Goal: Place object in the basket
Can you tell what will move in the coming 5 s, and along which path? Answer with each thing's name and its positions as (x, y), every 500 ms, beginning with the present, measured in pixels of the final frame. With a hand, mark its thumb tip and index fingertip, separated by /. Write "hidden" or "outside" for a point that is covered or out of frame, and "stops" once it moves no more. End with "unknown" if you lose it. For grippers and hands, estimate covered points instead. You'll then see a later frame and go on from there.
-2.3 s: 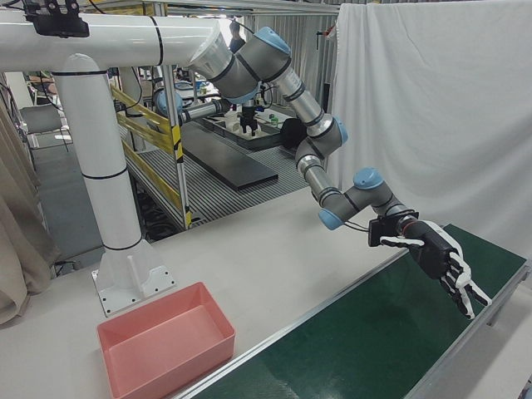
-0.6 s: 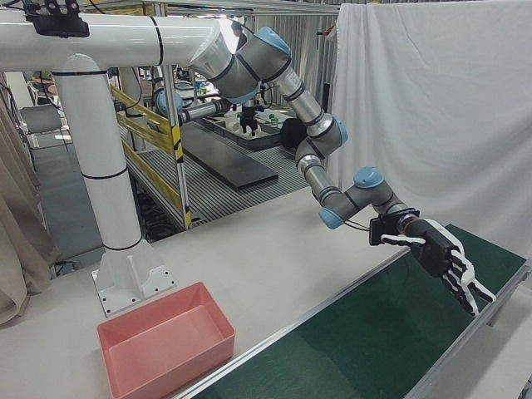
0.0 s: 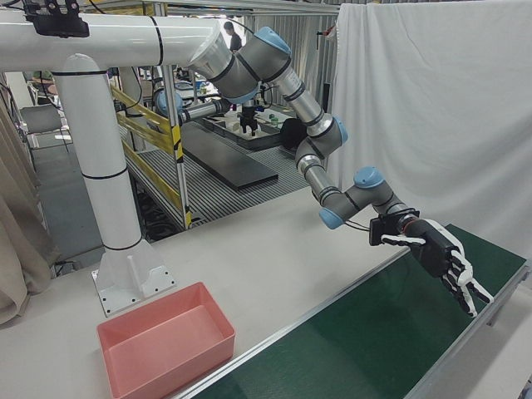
clear plastic bottle with red cap: hidden hidden hidden hidden hidden (221, 393) (237, 390) (258, 384) (274, 378) (289, 372) (303, 365)
five-fingered robot hand: (382, 238)/(493, 300) (382, 238)/(494, 300) (382, 238)/(495, 300) (382, 240)/(494, 301) (375, 247)/(490, 315) (369, 255)/(486, 329) (356, 270)/(474, 347) (341, 284)/(461, 363) (334, 283)/(451, 364) (327, 283)/(441, 367) (322, 287)/(434, 374)

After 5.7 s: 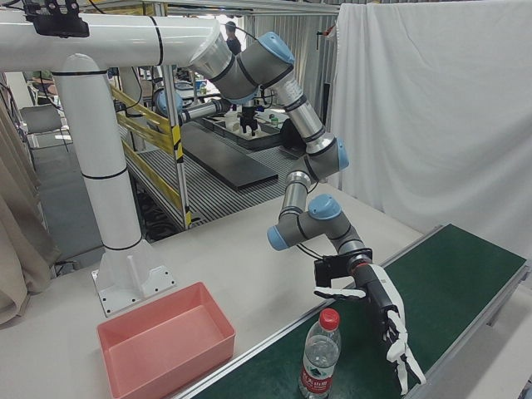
clear plastic bottle with red cap: (321, 356) (334, 347) (342, 338) (339, 326) (326, 310) (304, 293) (252, 273) (201, 253) (167, 262) (157, 307) (149, 345)
pink plastic basket: (166, 342) (166, 342) (166, 342) (166, 342) (166, 342) (166, 342) (166, 342) (166, 342) (168, 341) (173, 340) (177, 338)
five-fingered robot hand: (314, 291)/(424, 382) (309, 295)/(421, 387) (304, 298)/(410, 393) (299, 300)/(383, 377) (294, 303)/(339, 337) (280, 299)/(294, 302) (234, 274)/(240, 286) (188, 250)/(187, 269) (162, 226)/(159, 255) (161, 205)/(162, 244) (160, 187)/(164, 236)

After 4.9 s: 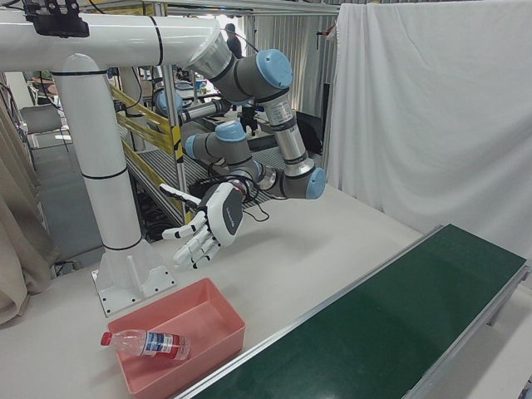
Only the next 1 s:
clear plastic bottle with red cap: (148, 344) (153, 348) (157, 351)

